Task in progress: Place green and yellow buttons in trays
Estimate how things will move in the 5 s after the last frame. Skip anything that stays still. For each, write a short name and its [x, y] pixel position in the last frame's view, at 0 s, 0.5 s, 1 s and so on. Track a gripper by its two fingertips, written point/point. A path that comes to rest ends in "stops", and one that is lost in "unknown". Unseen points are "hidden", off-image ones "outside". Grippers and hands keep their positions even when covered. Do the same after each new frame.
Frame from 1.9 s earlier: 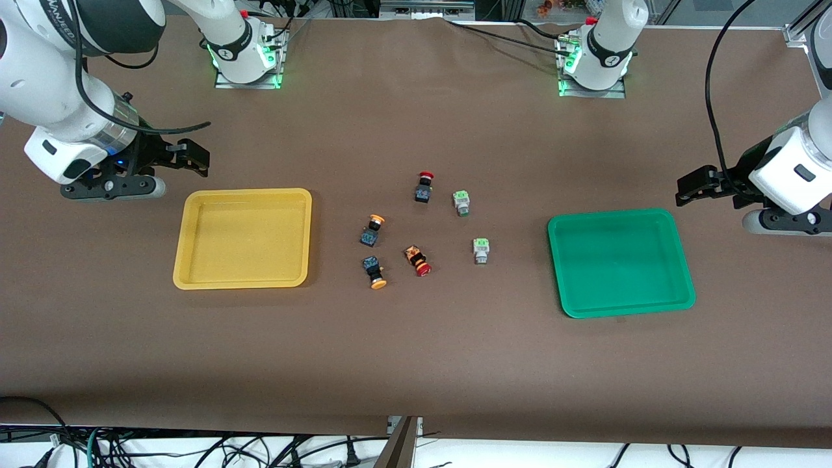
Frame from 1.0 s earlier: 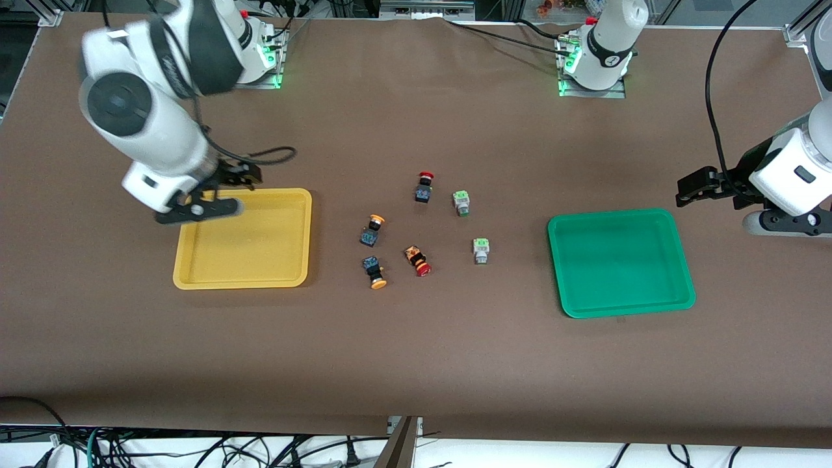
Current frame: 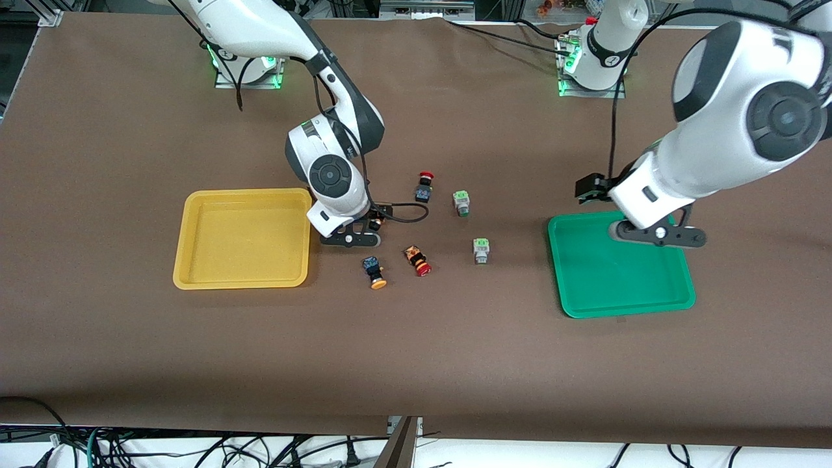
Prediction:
yellow push button: [372, 230] [372, 230] [360, 229] [319, 227] [281, 229] [279, 226] [279, 226] [279, 226] [279, 226] hidden hidden
green push button: [481, 250] [481, 250] [481, 250] hidden hidden hidden hidden hidden hidden [630, 242] [634, 240]
robot's left gripper: [581, 199]/[629, 205] [533, 217]/[578, 222] [509, 230]/[551, 234] [473, 234]/[510, 236] [463, 241]/[497, 245] [468, 246]/[498, 249] [472, 246]/[486, 247] [495, 255]/[511, 257] [561, 256]/[577, 259] [612, 240]/[627, 243] [637, 232]/[652, 236]
robot's right gripper: [346, 216]/[380, 218] [354, 223]/[385, 228] [359, 226]/[372, 228] [312, 221]/[327, 221] [272, 223]/[286, 222] [268, 230]/[294, 226] [328, 239]/[356, 234] [357, 262]/[384, 256] [363, 267]/[386, 262] [355, 259]/[369, 256] [287, 251]/[302, 246]

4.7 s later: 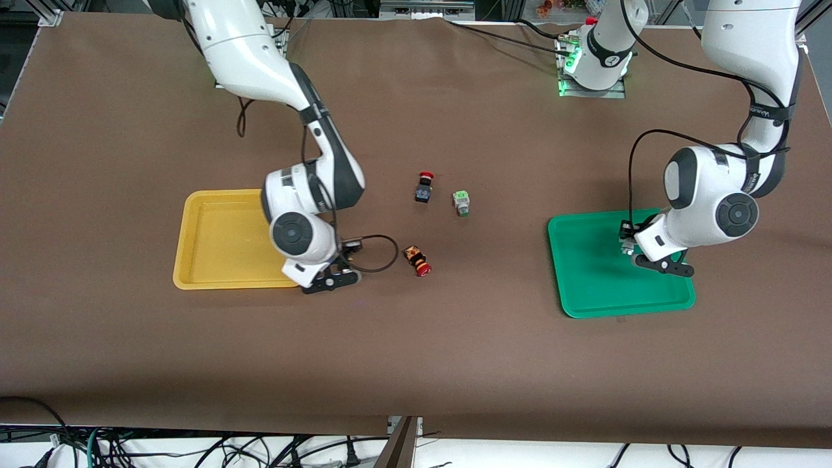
green push button: [462, 203] [462, 203] [462, 203] [462, 203] hidden hidden hidden hidden hidden hidden [586, 250]
robot's left gripper: [624, 235]/[639, 239] [637, 232]/[651, 235] [605, 233]/[639, 243] [516, 214]/[550, 219] [452, 190]/[485, 189] [445, 192]/[477, 189] [451, 195]/[466, 194] [482, 212]/[498, 212] [567, 235]/[582, 239] [577, 240]/[595, 246] [582, 235]/[619, 248]
robot's right gripper: [330, 254]/[345, 251] [266, 246]/[280, 240] [245, 232]/[260, 225] [232, 238]/[265, 226] [223, 219]/[261, 212] [181, 169]/[224, 164] [175, 160]/[220, 154] [170, 160]/[215, 155] [167, 161]/[213, 156] [157, 170]/[205, 165] [151, 171]/[200, 167]

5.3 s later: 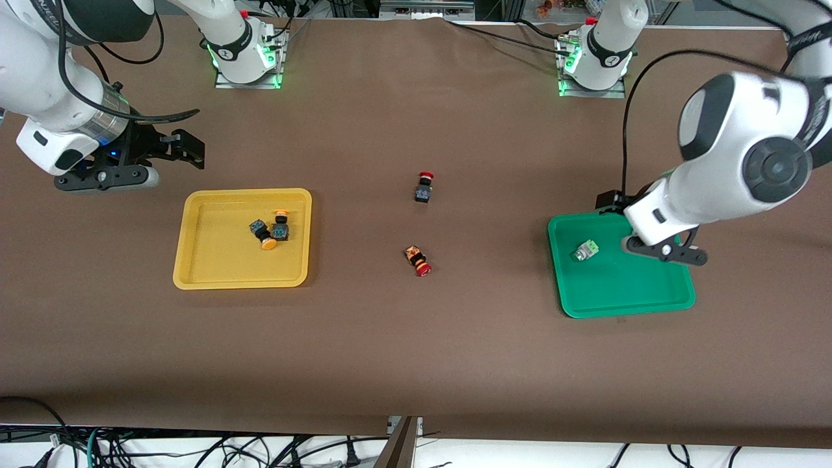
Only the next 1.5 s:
robot's left gripper: [602, 210]/[647, 219] [654, 190]/[706, 195] [669, 175]/[721, 179] [664, 174]/[716, 178]

